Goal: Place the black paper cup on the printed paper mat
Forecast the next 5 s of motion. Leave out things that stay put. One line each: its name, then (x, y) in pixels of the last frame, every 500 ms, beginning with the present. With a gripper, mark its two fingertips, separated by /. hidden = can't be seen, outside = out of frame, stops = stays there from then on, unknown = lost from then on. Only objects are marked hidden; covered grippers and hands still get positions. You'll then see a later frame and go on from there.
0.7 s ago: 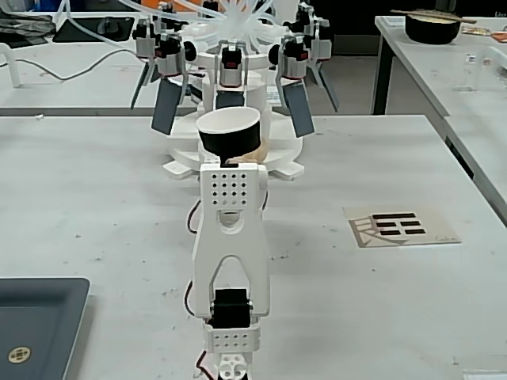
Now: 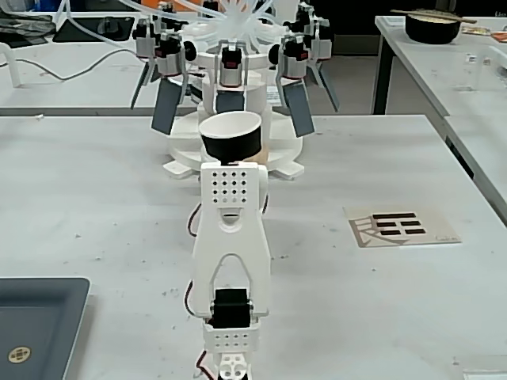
black paper cup: (232, 150) (232, 150) (233, 150) (251, 158) (273, 168) (300, 185) (334, 177) (369, 173) (388, 174) (398, 174) (399, 182)
gripper: (239, 152)/(237, 152) (239, 143)/(237, 143) (239, 154)/(237, 153) (242, 164)/(240, 164) (270, 172)/(267, 172) (306, 187)/(302, 186) (337, 179)/(332, 178) (373, 171)/(369, 169) (393, 176)/(389, 175) (402, 171)/(399, 170) (405, 175)/(401, 174)

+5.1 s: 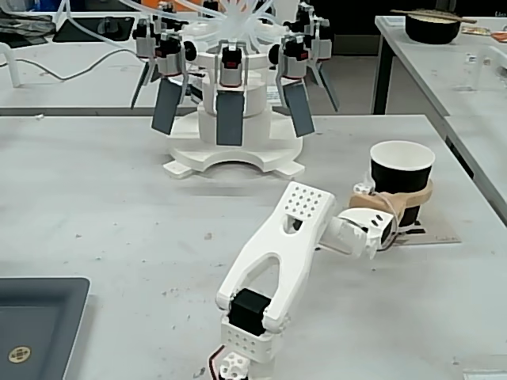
gripper: (403, 181)/(400, 179) (403, 186)/(397, 184) (402, 198)/(384, 193) (396, 209)/(361, 198) (391, 210)/(353, 197) (382, 201)/(343, 188) (340, 173)/(315, 168) (272, 163)/(252, 163) (242, 145)/(223, 146) (239, 132)/(225, 133) (239, 133)/(231, 133)

